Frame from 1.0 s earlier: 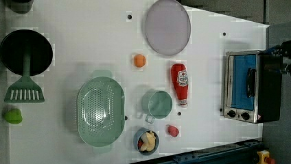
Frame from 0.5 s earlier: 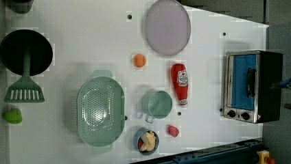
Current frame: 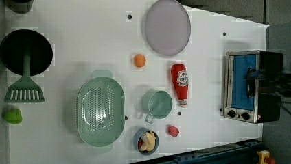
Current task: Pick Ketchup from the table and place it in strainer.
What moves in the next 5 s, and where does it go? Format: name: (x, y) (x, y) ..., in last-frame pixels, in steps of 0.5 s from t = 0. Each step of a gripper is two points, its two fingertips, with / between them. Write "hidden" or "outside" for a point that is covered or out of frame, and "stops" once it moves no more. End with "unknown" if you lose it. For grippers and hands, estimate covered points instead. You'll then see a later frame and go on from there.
red ketchup bottle: (180, 83) (180, 83) (180, 83) (181, 83) (183, 83) (185, 83) (202, 81) (207, 80) (176, 90) (138, 102) (114, 106)
black robot gripper: (245, 77)/(251, 75) (205, 87)/(212, 86) (193, 84)/(200, 84) (185, 83)/(193, 84) (183, 86)/(191, 87) (181, 89)/(189, 89) (196, 89)/(204, 90) (200, 90)/(209, 93) (168, 100)/(177, 104) (128, 112)/(137, 116) (105, 113)/(114, 116)

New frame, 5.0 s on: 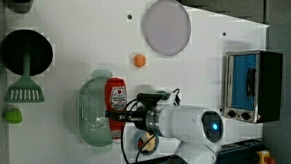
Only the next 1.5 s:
red ketchup bottle: (116, 105) (95, 110) (99, 109) (99, 109)
black robot gripper: (105, 114)/(114, 116) (102, 111)/(109, 112) (128, 101)/(135, 103) (189, 80)/(205, 93)

